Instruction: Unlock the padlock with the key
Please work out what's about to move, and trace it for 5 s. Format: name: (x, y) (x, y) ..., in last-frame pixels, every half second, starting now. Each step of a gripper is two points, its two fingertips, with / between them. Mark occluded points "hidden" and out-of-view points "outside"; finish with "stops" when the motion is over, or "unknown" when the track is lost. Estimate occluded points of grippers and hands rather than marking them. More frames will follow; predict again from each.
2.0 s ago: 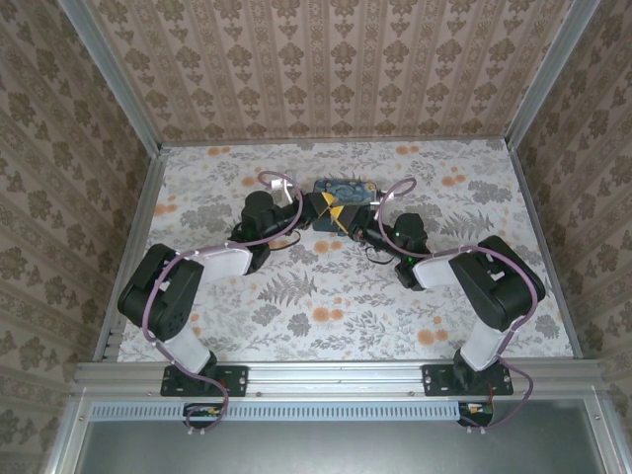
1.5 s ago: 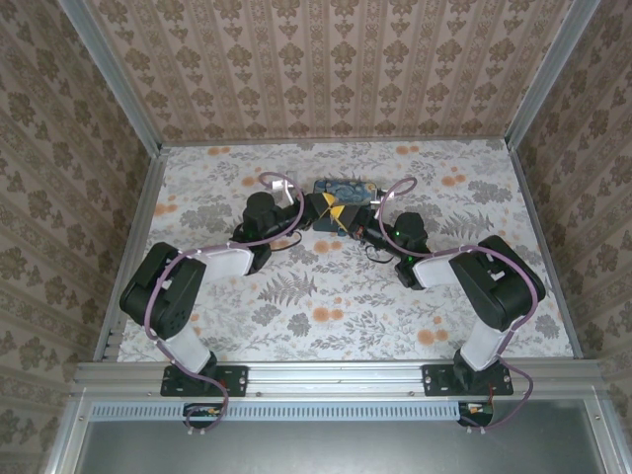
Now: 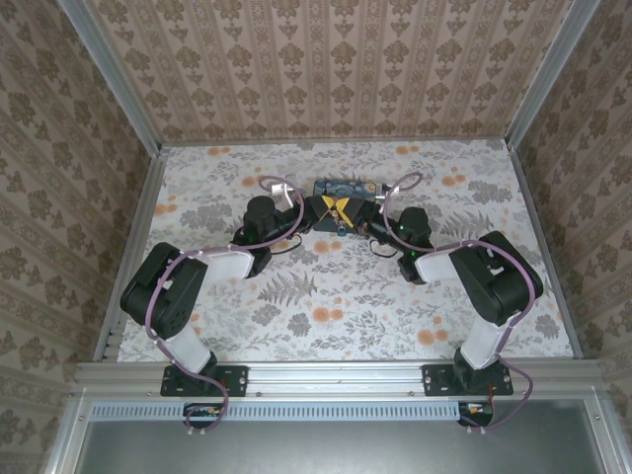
robot's left gripper: (332, 202)/(332, 202) (333, 201)/(333, 201) (333, 201)/(333, 201) (331, 203)/(334, 199) (320, 222)/(334, 217) (326, 246)/(343, 249) (333, 235)/(348, 241) (339, 228)/(353, 234) (346, 225)/(359, 227) (347, 226)/(356, 226) (346, 224)/(355, 222)
robot's right gripper: (337, 203)/(338, 207) (333, 207)/(334, 209) (334, 210)/(334, 211) (335, 210)/(335, 210) (357, 195)/(358, 195) stops

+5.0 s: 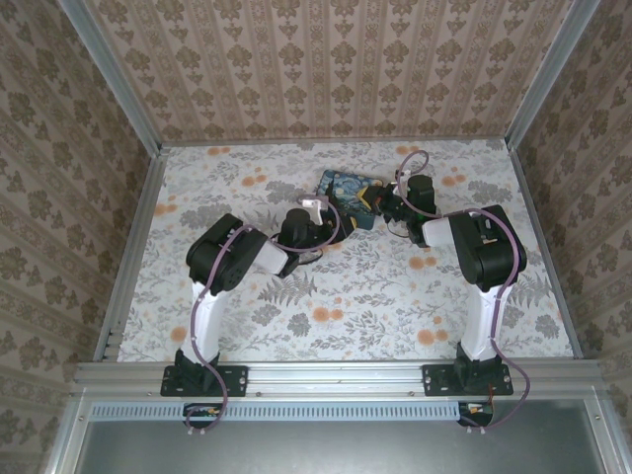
robot's right gripper: (359, 194)/(359, 194) (359, 194)/(359, 194) (359, 194)/(359, 194) (361, 193)/(362, 193) (368, 224)/(368, 225) (364, 245)/(365, 245) (364, 240)/(365, 240) (361, 237)/(361, 238) (361, 234)/(361, 234) (360, 232)/(361, 233) (360, 226)/(360, 226)

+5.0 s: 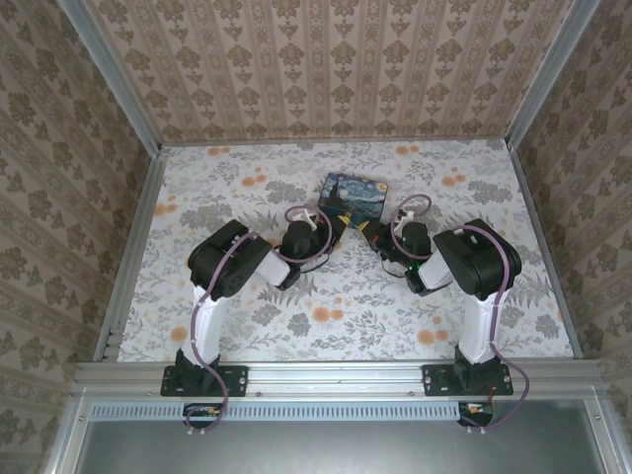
robot's right gripper: (360, 226)/(360, 226) (360, 219)/(360, 219) (359, 216)/(360, 216) (357, 208)/(357, 209) (359, 207)/(365, 215) (366, 235)/(378, 239) (359, 240)/(375, 234) (355, 246)/(368, 238) (351, 237)/(363, 230) (355, 237)/(356, 237) (350, 231)/(362, 231)

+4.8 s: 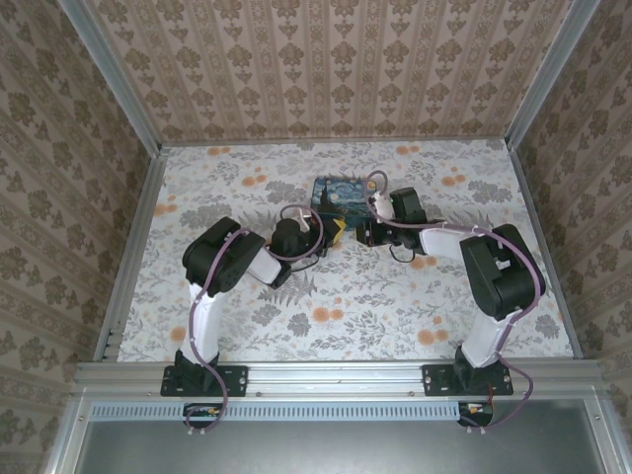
robot's left gripper: (344, 227)/(344, 227) (343, 237)/(345, 230) (338, 231)/(344, 221) (316, 208)/(327, 198) (312, 209)/(324, 199) (311, 200)/(326, 192) (312, 202)/(327, 194) (312, 202)/(327, 195) (314, 206)/(330, 200) (319, 196)/(335, 191) (319, 200)/(337, 196)
robot's right gripper: (355, 232)/(358, 232) (352, 232)/(364, 233) (351, 220)/(362, 224) (351, 224)/(361, 227) (345, 232)/(348, 232) (349, 231)/(359, 234) (334, 224)/(346, 227) (349, 227)/(351, 228) (362, 237)/(374, 240) (357, 237)/(369, 240) (359, 237)/(361, 237)

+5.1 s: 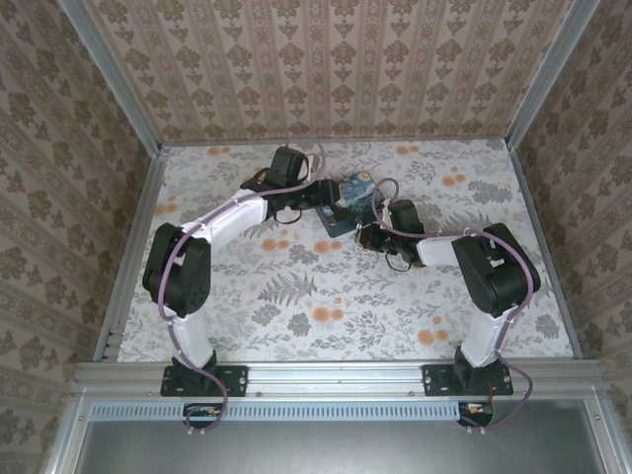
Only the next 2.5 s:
small blue padlock: (360, 232) (368, 232) (380, 222) (385, 221) (380, 228) (379, 228)
small metal key: hidden (367, 239) (376, 229) (378, 226) (372, 231) (370, 232)
robot's left gripper: (320, 199)/(337, 196) (327, 207)/(347, 210) (331, 205)/(350, 213) (331, 204)/(351, 213) (297, 194)/(330, 202) (180, 213)/(218, 208)
robot's right gripper: (361, 236)/(362, 236) (369, 235)/(369, 235) (373, 226)/(374, 226) (389, 221)/(390, 222) (398, 215)/(414, 234) (445, 216)/(477, 229)

